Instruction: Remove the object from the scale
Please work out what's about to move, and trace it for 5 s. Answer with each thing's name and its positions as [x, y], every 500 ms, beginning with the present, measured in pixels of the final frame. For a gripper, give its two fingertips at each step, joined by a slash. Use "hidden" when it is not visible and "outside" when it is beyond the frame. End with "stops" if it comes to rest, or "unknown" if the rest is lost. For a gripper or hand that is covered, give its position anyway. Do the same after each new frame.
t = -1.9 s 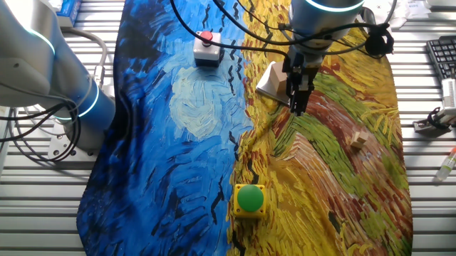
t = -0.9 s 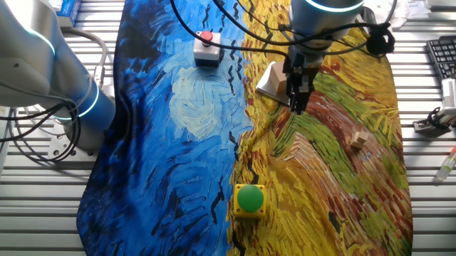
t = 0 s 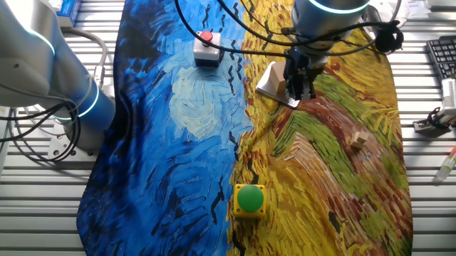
gripper: [289, 93]/[290, 97] [290, 95]/[290, 95] [291, 93]/[291, 93] [298, 85]/[298, 85] [296, 86]/[296, 86] [295, 86]/[295, 86] [295, 89]/[295, 89] [296, 90]/[296, 90] [296, 90]/[296, 90] [296, 81]/[296, 81] [293, 56]/[293, 56]

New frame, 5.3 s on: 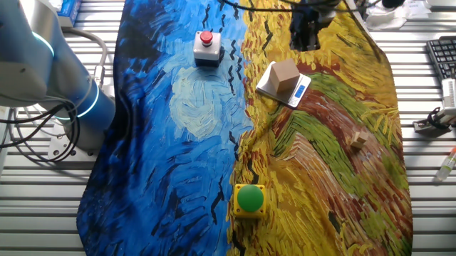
brown cardboard box: [284, 76] [284, 76] [284, 76] [284, 76] [284, 76] [284, 76] [284, 76] [284, 76] [284, 75] [285, 70] [287, 58]
gripper: [291, 47]/[291, 48] [287, 47]/[289, 54] [283, 39]/[293, 63] [284, 40]/[296, 71] [284, 44]/[296, 75] [282, 49]/[294, 80] [280, 56]/[291, 83] [281, 59]/[290, 82] [283, 63]/[289, 79] [285, 57]/[291, 74] [287, 41]/[291, 57]

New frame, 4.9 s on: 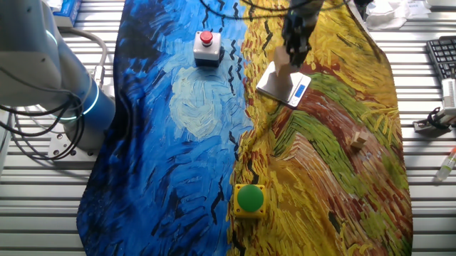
brown cardboard box: [286, 61] [287, 48] [284, 37] [281, 33] [280, 35] [279, 37] [278, 40] stops
gripper: [287, 46]/[291, 63] [286, 33]/[289, 49] [284, 24]/[285, 39] [283, 21]/[283, 37] [281, 26]/[281, 41] [279, 29]/[279, 44] [277, 30]/[279, 45] [277, 31]/[279, 46] [277, 31]/[279, 46] [276, 29]/[279, 47] [280, 19]/[284, 41]

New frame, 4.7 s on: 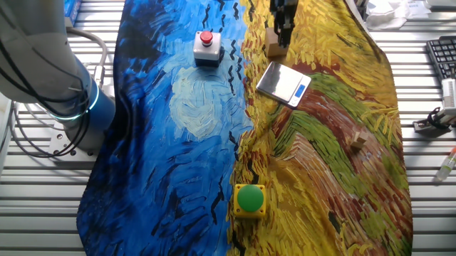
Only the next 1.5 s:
gripper: [277, 28]/[280, 46] [280, 16]/[285, 38] [281, 6]/[286, 28] [282, 11]/[284, 19]

